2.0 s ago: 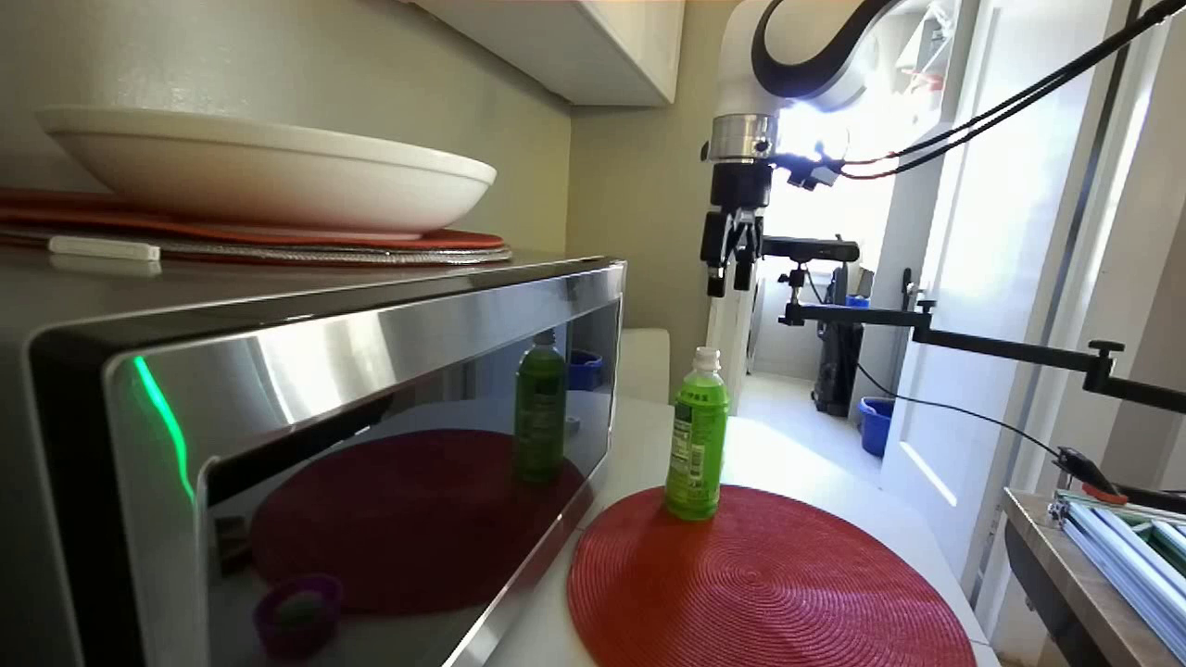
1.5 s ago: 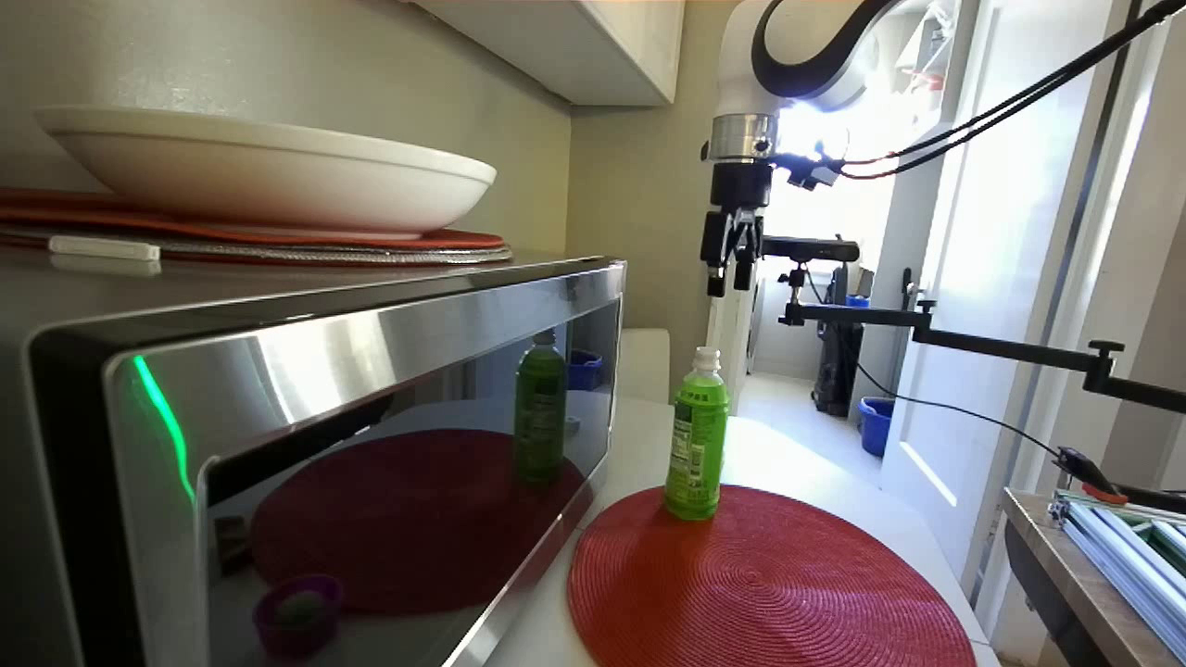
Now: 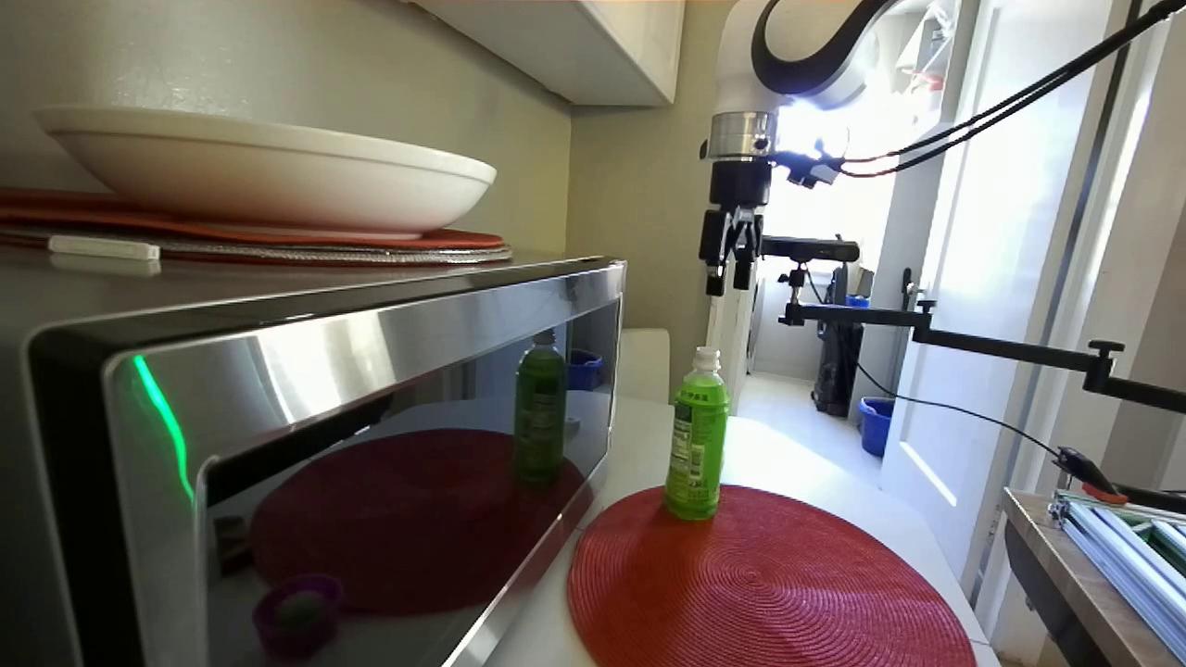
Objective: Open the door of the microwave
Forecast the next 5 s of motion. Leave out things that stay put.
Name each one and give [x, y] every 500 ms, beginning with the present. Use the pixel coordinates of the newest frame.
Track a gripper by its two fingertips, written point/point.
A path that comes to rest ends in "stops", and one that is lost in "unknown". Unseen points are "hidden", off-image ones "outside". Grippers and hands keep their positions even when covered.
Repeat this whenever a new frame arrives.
gripper: [739, 289]/[715, 296] [750, 244]/[709, 246] [736, 239]/[672, 231] [711, 244]/[636, 233] [715, 255]/[639, 247] [704, 257]/[626, 246] [687, 266]/[608, 254] [677, 264]/[601, 251] [677, 274]/[601, 263] [691, 270]/[613, 264] [722, 263]/[641, 267]

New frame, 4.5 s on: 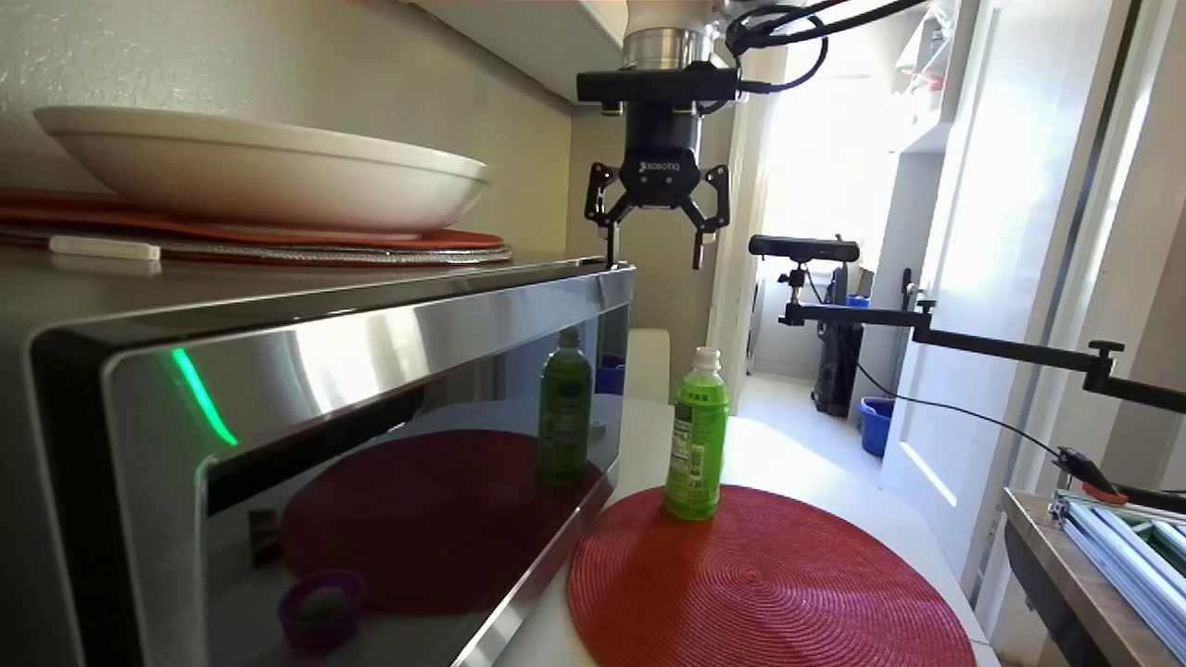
stainless steel microwave door: [376, 465] [389, 470] [400, 475] [404, 476] [404, 476] [410, 479] [422, 485] [435, 490] [454, 499] [477, 509] [498, 518]
gripper: [693, 269]/[615, 264] [725, 263]/[643, 267] [771, 253]/[680, 270] [748, 232]/[658, 239] [728, 266]/[647, 270] [751, 268]/[667, 280] [780, 264]/[693, 287] [801, 259]/[710, 289] [837, 250]/[745, 287] [875, 261]/[782, 304] [917, 255]/[820, 302]

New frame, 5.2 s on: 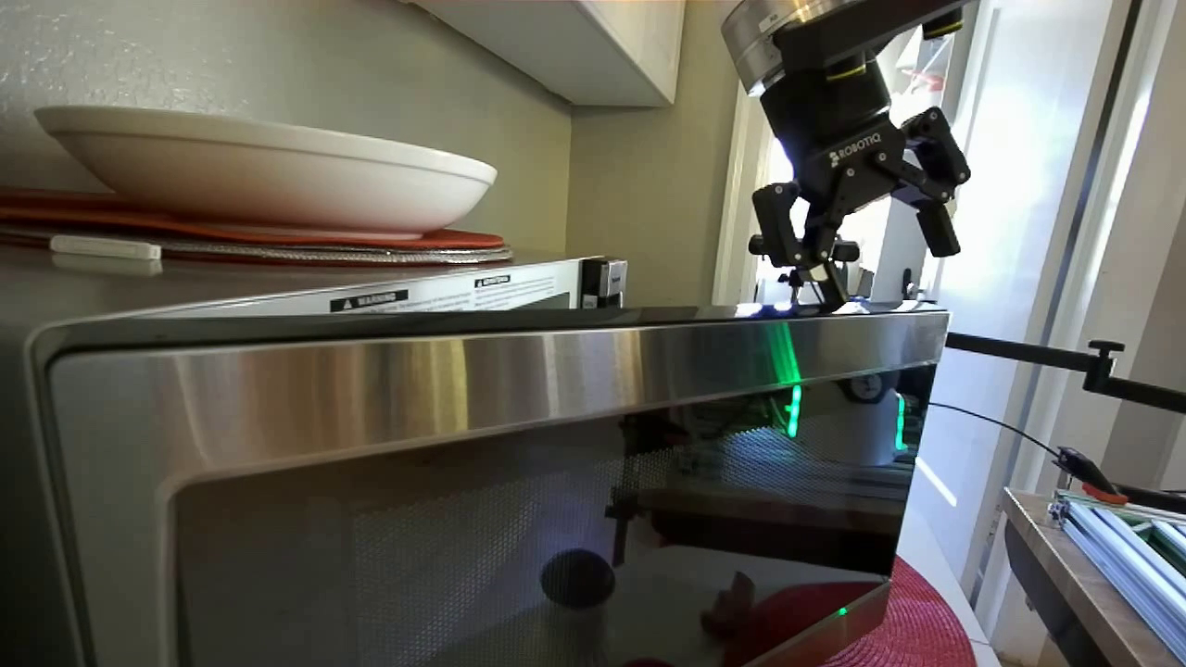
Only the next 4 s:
stainless steel microwave door: [508, 522] [537, 533] [564, 543] [573, 547] [580, 550] stops
gripper: [938, 258]/[841, 307] [988, 263]/[889, 317] [1031, 264]/[929, 322] [1062, 266]/[959, 328] [1010, 270]/[904, 320] [912, 272]/[810, 297] [824, 249]/[741, 252] [799, 236]/[726, 233] [799, 236]/[726, 233]

